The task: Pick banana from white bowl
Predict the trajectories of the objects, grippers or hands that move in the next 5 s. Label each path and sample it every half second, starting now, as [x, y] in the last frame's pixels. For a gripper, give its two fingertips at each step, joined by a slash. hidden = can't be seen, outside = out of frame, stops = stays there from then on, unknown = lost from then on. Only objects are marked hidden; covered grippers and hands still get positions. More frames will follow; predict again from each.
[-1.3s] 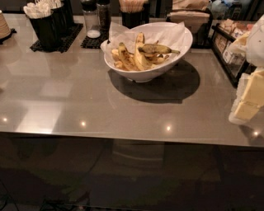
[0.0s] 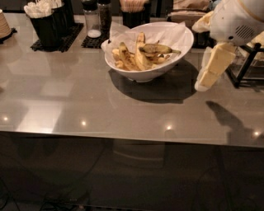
dark greenish-brown banana: [158, 49] [158, 49] [158, 49] [158, 49] [158, 49] [158, 49] [158, 49] [158, 49] [157, 47] [158, 45] [159, 43]
long yellow banana: [141, 54] [141, 54] [141, 54] [141, 54] [141, 54] [141, 54] [141, 54] [141, 54] [141, 54] [138, 53] [136, 52]
brown-spotted yellow banana: [127, 58] [127, 58] [127, 58] [127, 58] [127, 58] [127, 58] [127, 58] [127, 58] [125, 65] stops
robot gripper with yellow fingers: [200, 89]/[193, 29] [187, 80]/[179, 23] [175, 76]/[167, 21] [162, 73]/[152, 20] [157, 72]/[146, 20] [152, 71]/[142, 22] [148, 68]/[137, 21] [145, 66]/[136, 25] [141, 57]/[137, 37] [141, 51]/[138, 33] [141, 46]/[140, 30]

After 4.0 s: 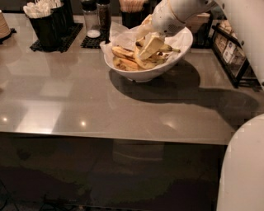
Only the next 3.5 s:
dark greenish-brown banana: [157, 47] [158, 45] [159, 43] [162, 40] [169, 34] [176, 30] [184, 30] [192, 30]
long yellow banana: [141, 54] [138, 53] [136, 52] [133, 53] [130, 56] [128, 59] stops
robot gripper with yellow fingers: [141, 57]/[137, 37] [141, 51]/[138, 33] [141, 46]/[140, 30] [143, 38]/[143, 25] [149, 27]/[149, 15] [155, 19]/[156, 9] [163, 17]/[163, 8] [171, 14]/[169, 8]

